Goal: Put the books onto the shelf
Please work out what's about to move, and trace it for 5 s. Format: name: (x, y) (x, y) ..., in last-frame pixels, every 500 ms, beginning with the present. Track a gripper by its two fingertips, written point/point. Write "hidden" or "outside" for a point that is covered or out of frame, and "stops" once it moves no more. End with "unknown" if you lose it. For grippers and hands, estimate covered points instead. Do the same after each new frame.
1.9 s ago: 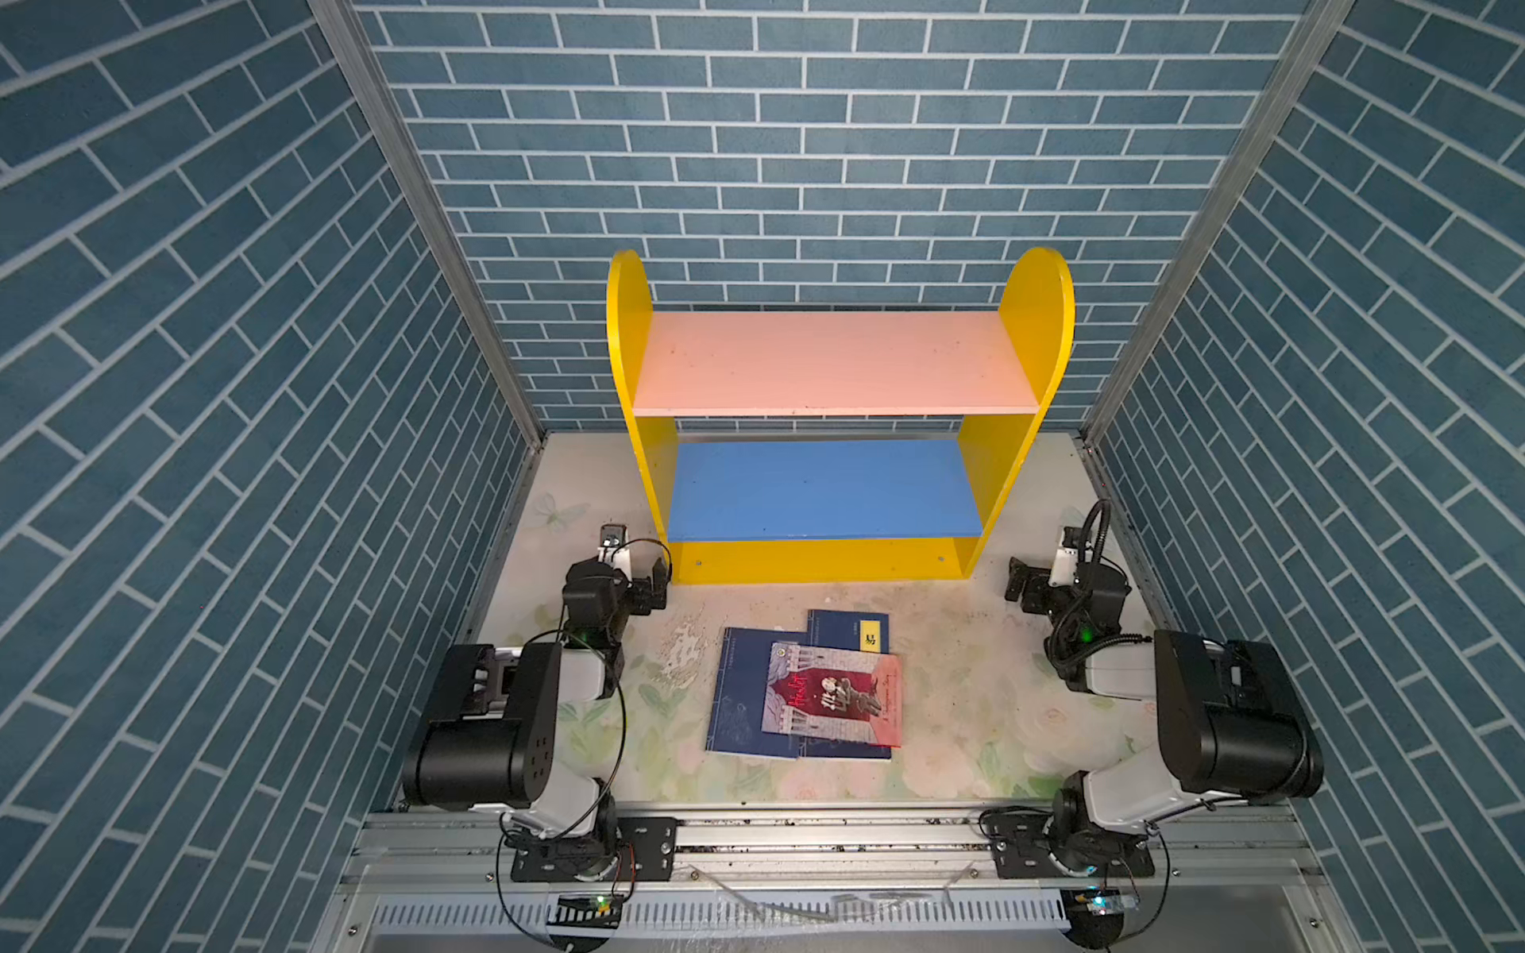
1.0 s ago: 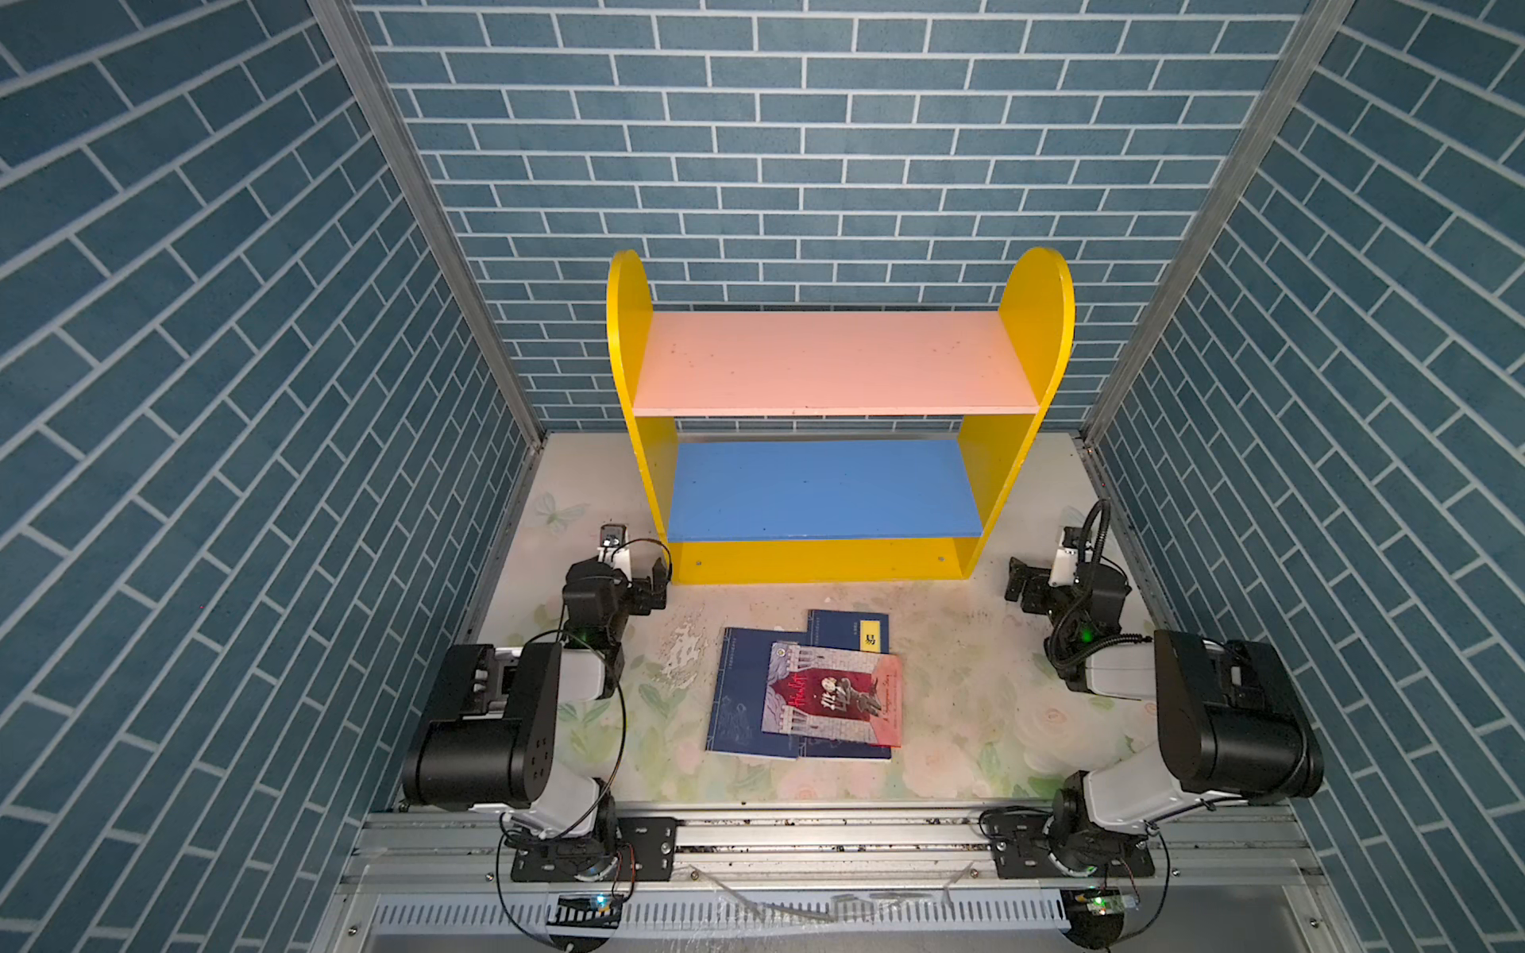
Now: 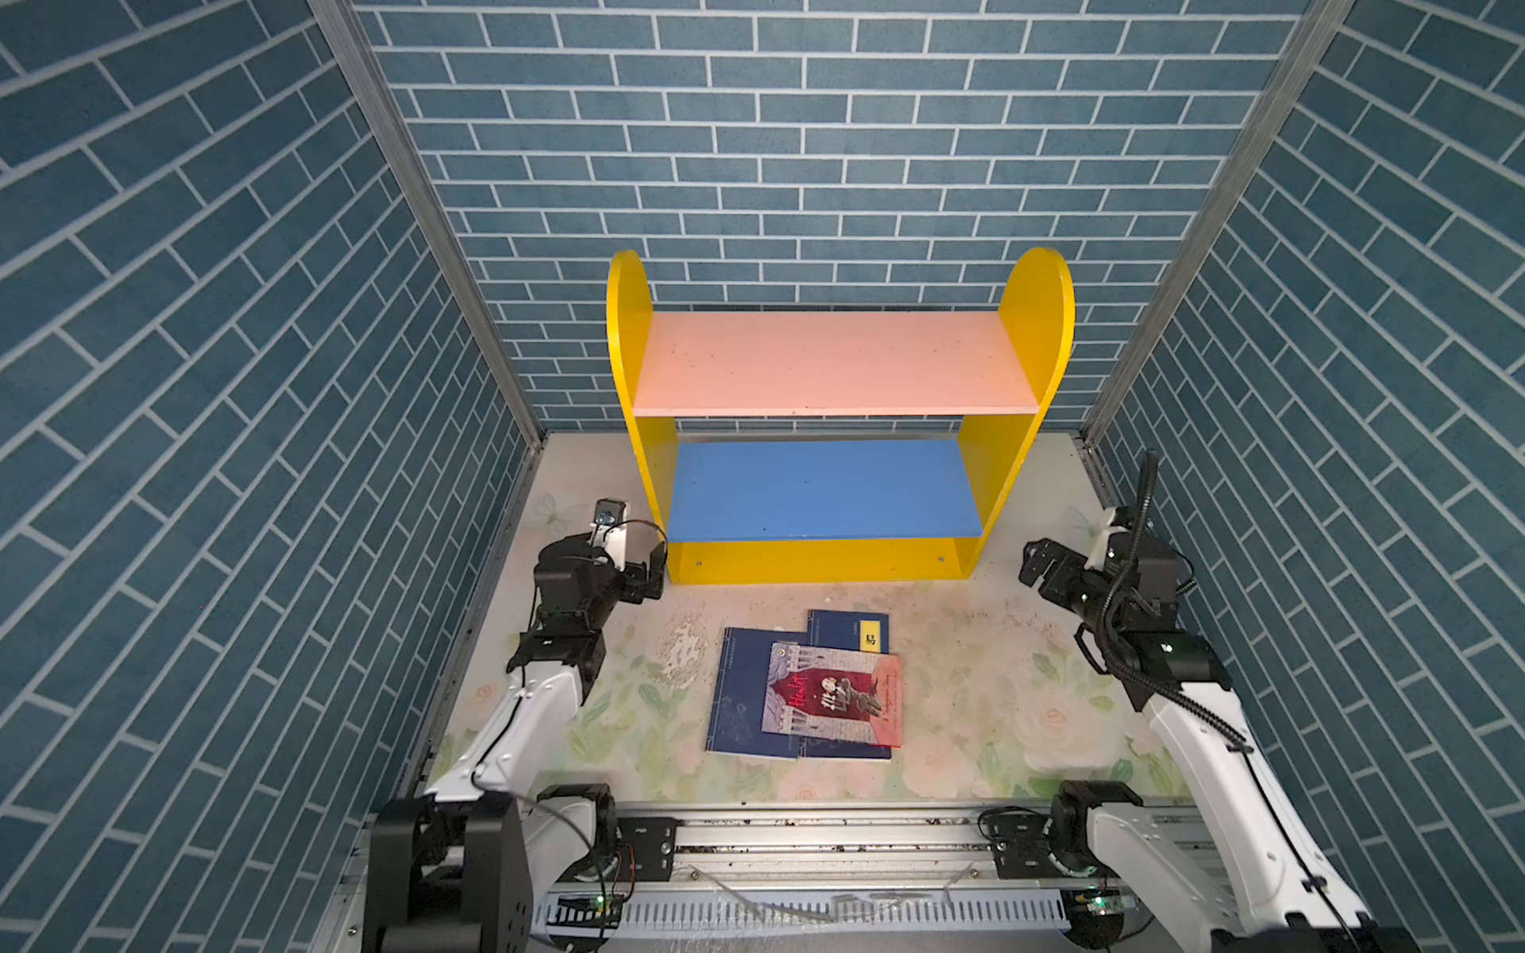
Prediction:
robot's left gripper: (604, 534)/(663, 547) (656, 590)/(702, 629) (707, 593)/(752, 627) (719, 588)/(765, 616) (719, 586)/(765, 614) (720, 587)/(766, 615) (720, 588)/(767, 614) (735, 633)/(777, 643) (747, 674)/(789, 677) (764, 695)/(803, 696) (779, 703)/(813, 705)
robot's right gripper: (1025, 550)/(1081, 577) (942, 656)/(992, 684) (884, 700)/(929, 719) (867, 704)/(904, 725) (868, 708)/(891, 723) (872, 707)/(882, 714) (886, 713)/(890, 715) (891, 714)/(912, 728) (887, 720)/(909, 736) stops

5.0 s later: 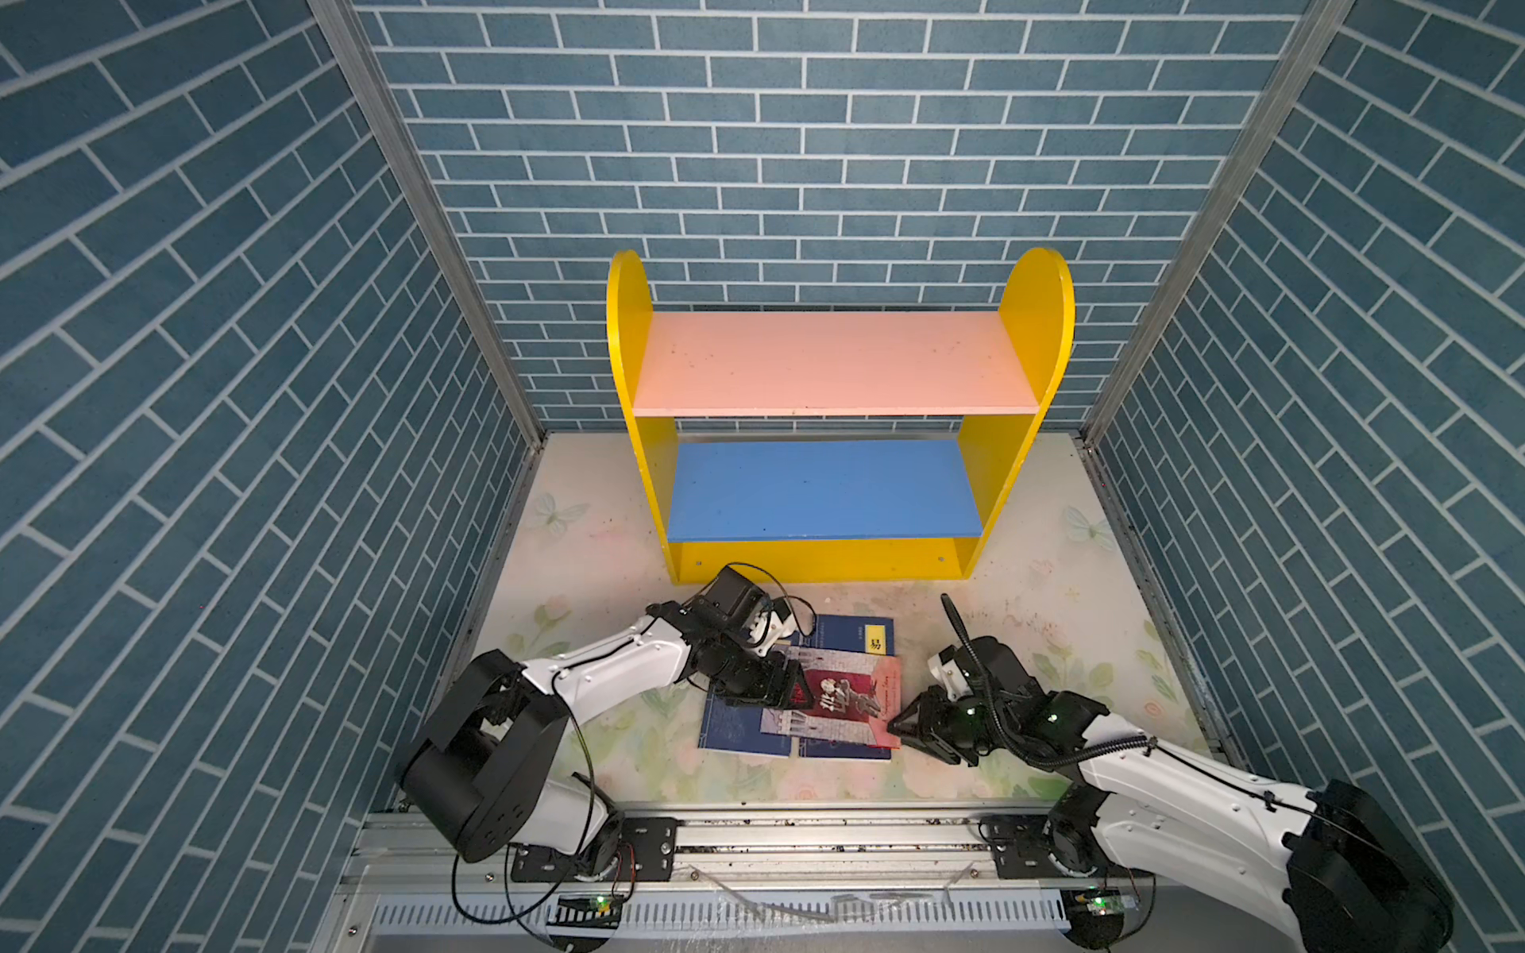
red illustrated book: (832, 696) (832, 696) (836, 696) (844, 696) (850, 696) (853, 686) (856, 674) (857, 659) (821, 598) (776, 466) (757, 352)
robot's left gripper: (779, 703)/(813, 705) (756, 687)/(794, 693) (766, 697)/(803, 699) (780, 705)/(815, 705) (783, 706)/(818, 707) (785, 703)/(819, 705) (777, 673)/(819, 689) (766, 597)/(798, 648) (668, 474)/(722, 505) (512, 412)/(574, 391) (532, 423)/(582, 397)
robot's right gripper: (889, 728)/(902, 739) (890, 729)/(904, 740) (888, 733)/(904, 746) (893, 730)/(906, 741) (903, 725)/(915, 737) (906, 715)/(909, 718) (911, 705)/(912, 707) (919, 670)/(920, 672) (901, 605)/(902, 607) (867, 462)/(867, 463) (839, 357)/(840, 359)

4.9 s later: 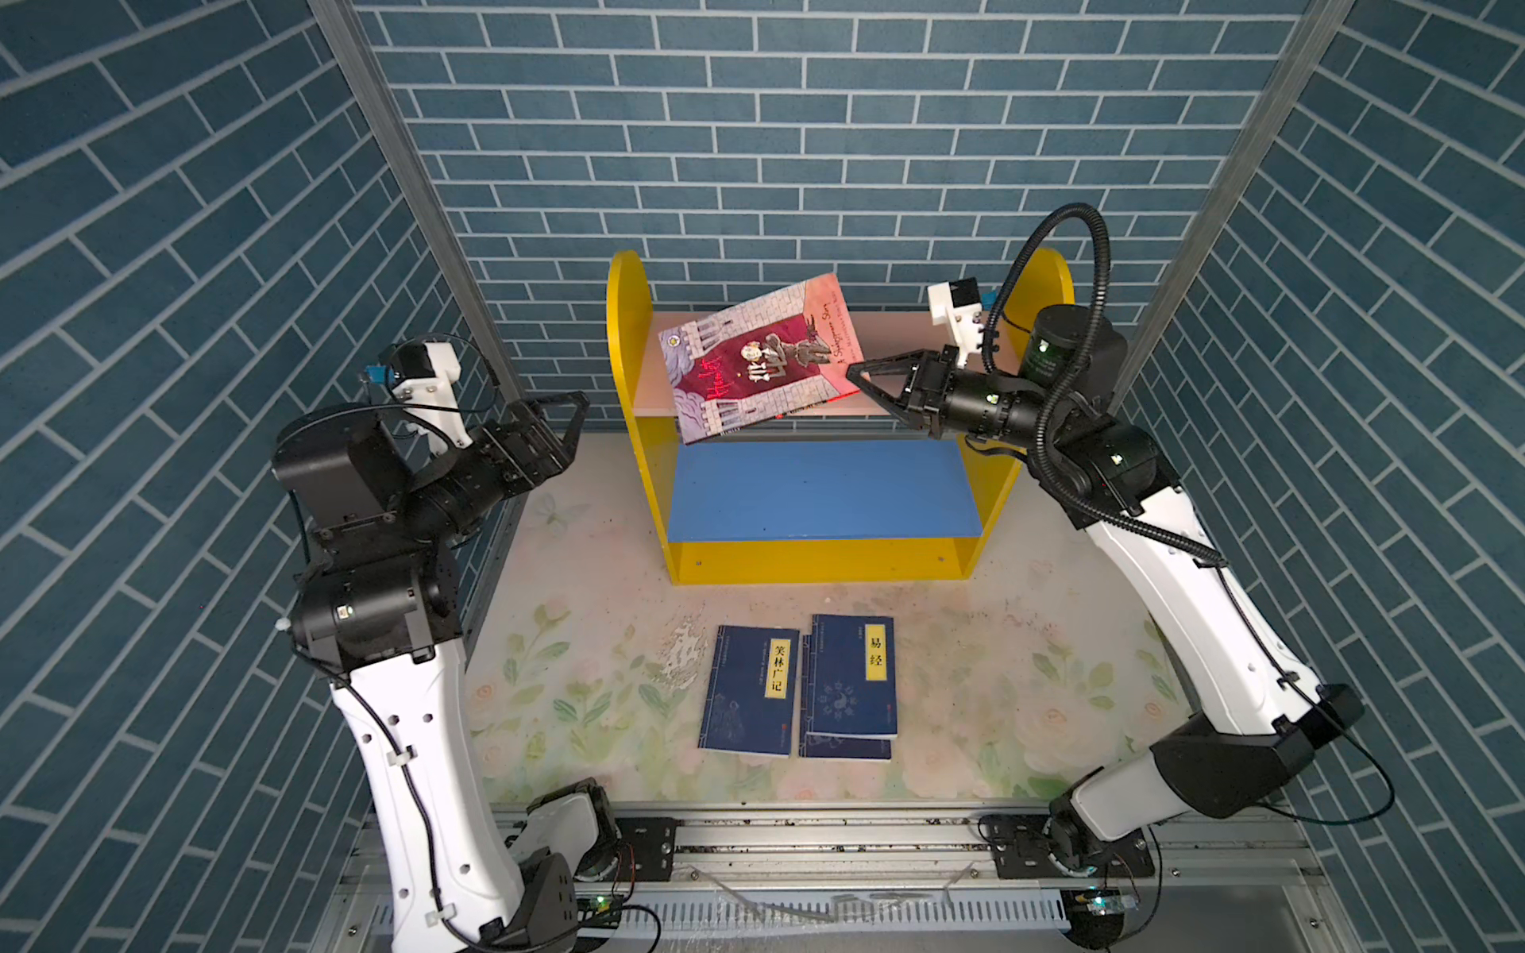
red illustrated book: (762, 357) (737, 331) (720, 320) (719, 331) (721, 335) (720, 340) (723, 351) (723, 360) stops
robot's left gripper: (531, 424)/(581, 398) (535, 408)/(583, 388) (544, 401)/(591, 385) stops
robot's right gripper: (846, 371)/(847, 372) (812, 336)/(813, 337) (781, 341)/(782, 342) (780, 347)/(782, 349) (793, 349)/(795, 350) (783, 356)/(784, 358) (778, 353)/(789, 368) (784, 346)/(807, 372) (781, 360)/(808, 383) stops

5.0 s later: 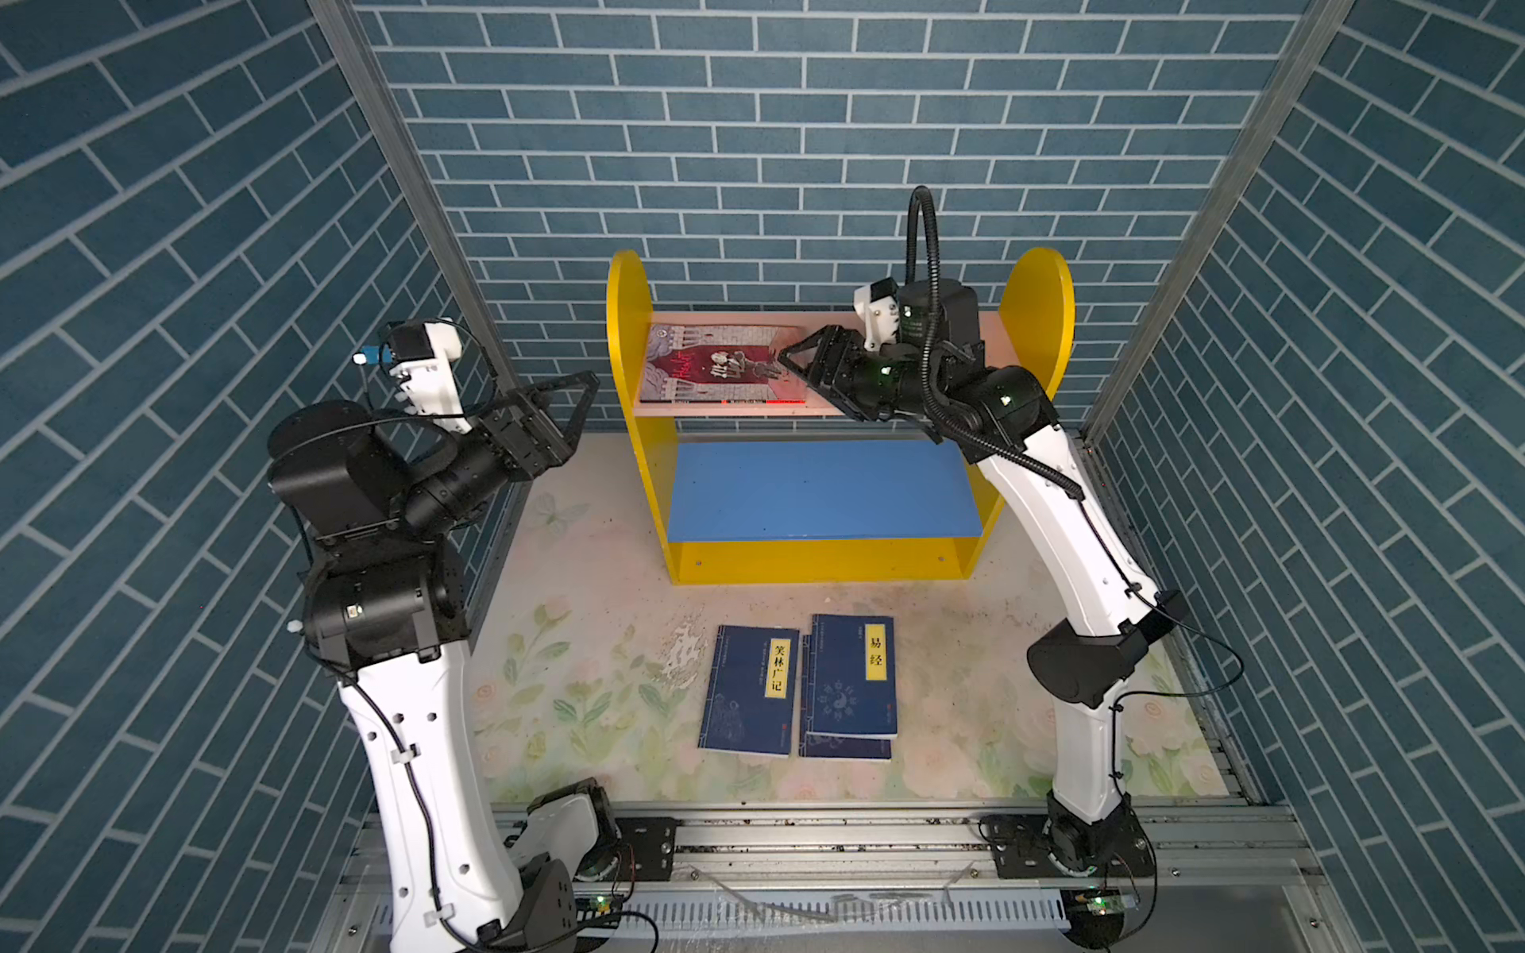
robot's left gripper: (547, 392)/(592, 378) (547, 392)/(592, 379) (548, 392)/(592, 378) (547, 397)/(594, 384) (593, 534)/(635, 508) (672, 651)/(710, 622) (718, 660)/(761, 654) (744, 654)/(783, 656) stops
robot's right gripper: (778, 357)/(806, 380) (776, 354)/(804, 377) (769, 355)/(795, 378) (812, 329)/(844, 349) (889, 508)/(918, 507) (903, 688)/(940, 697) (893, 690)/(929, 711) (875, 674)/(904, 696) (870, 690)/(893, 708) (880, 703)/(886, 709) (891, 705)/(894, 708)

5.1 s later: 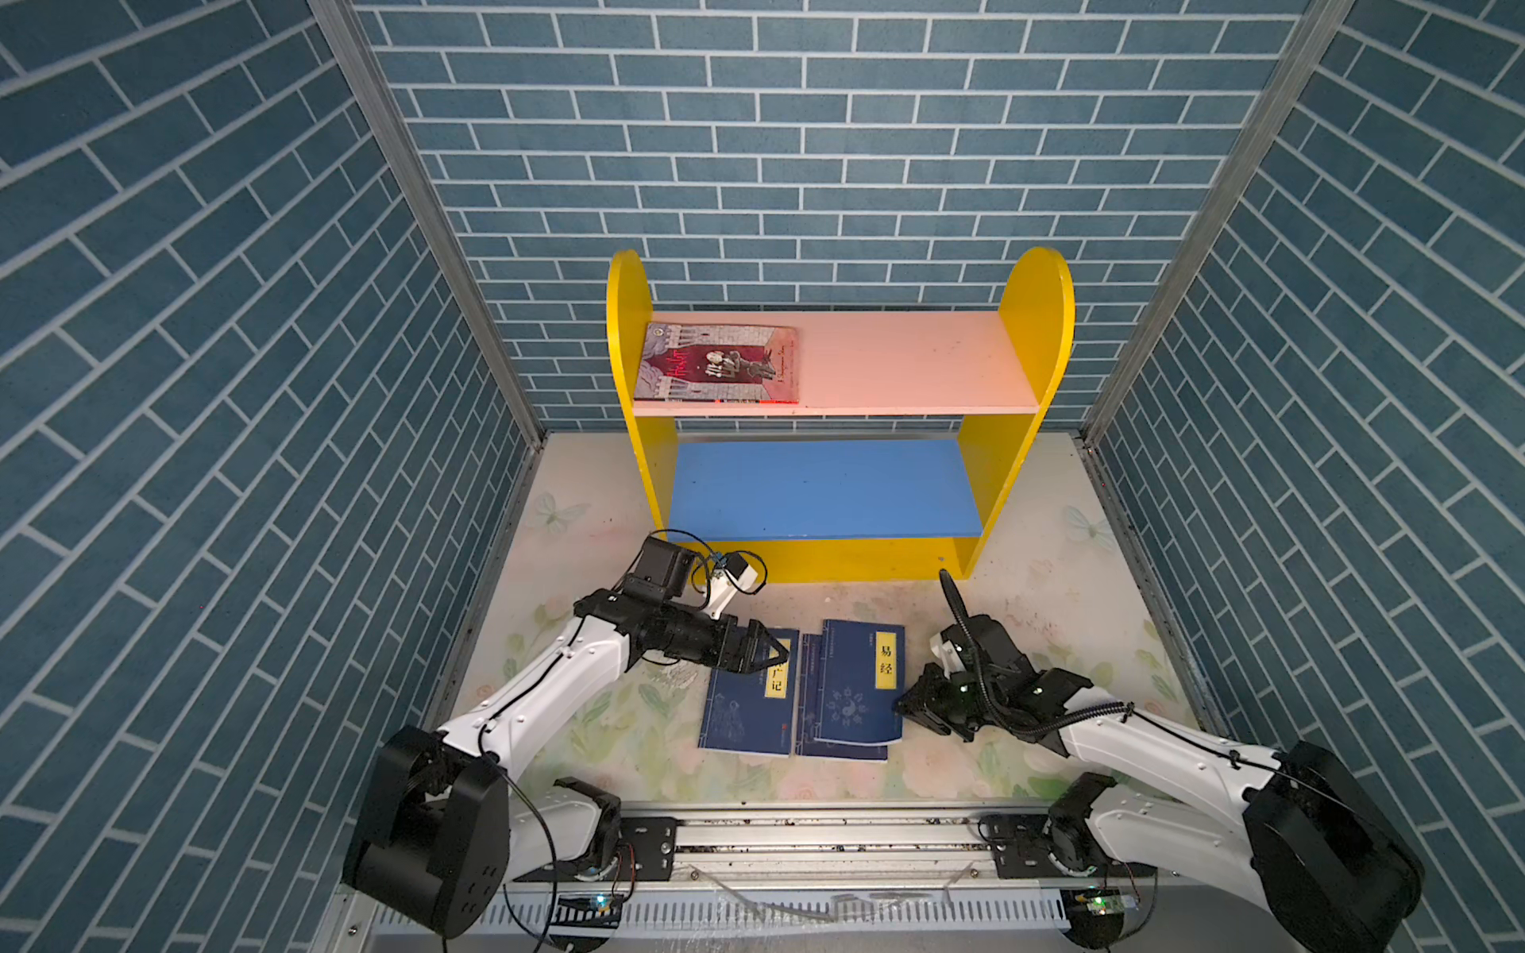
blue book with yellow label: (860, 681) (862, 683) (864, 684) (862, 672) (841, 648) (828, 631) (819, 614) (803, 588) (782, 555) (776, 541) (773, 529)
robot's left gripper: (749, 650)/(786, 657) (750, 651)/(787, 658) (756, 636)/(789, 650) (757, 638)/(790, 649) (760, 659)/(790, 654) (776, 638)/(796, 631) (788, 626)/(794, 622) (783, 607)/(785, 606) (759, 565)/(762, 563) (756, 553)/(759, 550) (757, 539)/(759, 536)
robot's right gripper: (895, 707)/(899, 710) (884, 701)/(904, 717) (891, 706)/(893, 709) (899, 686)/(901, 688) (875, 657)/(877, 659) (861, 638)/(862, 640) (852, 627)/(853, 629) (862, 595)/(872, 610) (865, 610)/(876, 633) (811, 582)/(819, 605) (795, 561)/(800, 584)

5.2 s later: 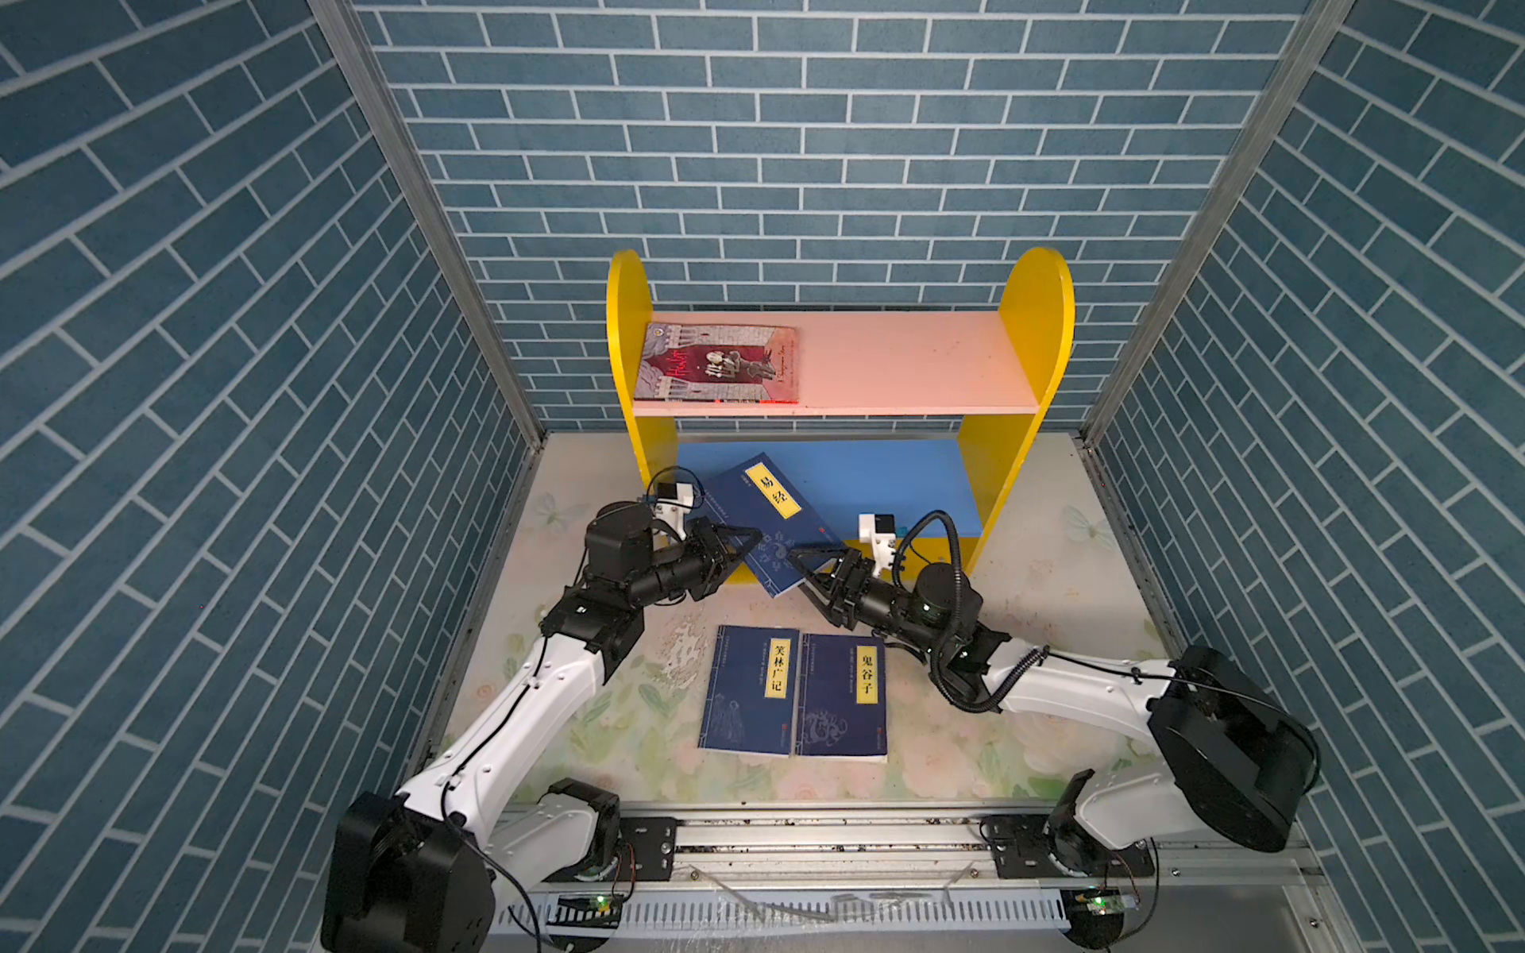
blue book with yellow label: (772, 524) (770, 533) (773, 535) (774, 535) (768, 537) (765, 538) (748, 536) (734, 526) (733, 519) stops
robot's left gripper: (757, 537)/(759, 534) (752, 544)/(755, 540) (719, 567)/(747, 553) (700, 580)/(740, 582) (713, 570)/(739, 551) (725, 560)/(740, 540) (730, 547)/(731, 544) (719, 538)/(721, 534) stops
robot's right gripper: (789, 554)/(793, 576) (782, 554)/(782, 556) (796, 556)/(796, 558) (794, 557)/(795, 559) (800, 552)/(801, 555) (792, 553)/(793, 556) (783, 542)/(788, 559) (800, 552)/(808, 572) (775, 567)/(787, 587) (757, 544)/(767, 564) (758, 545)/(763, 558)

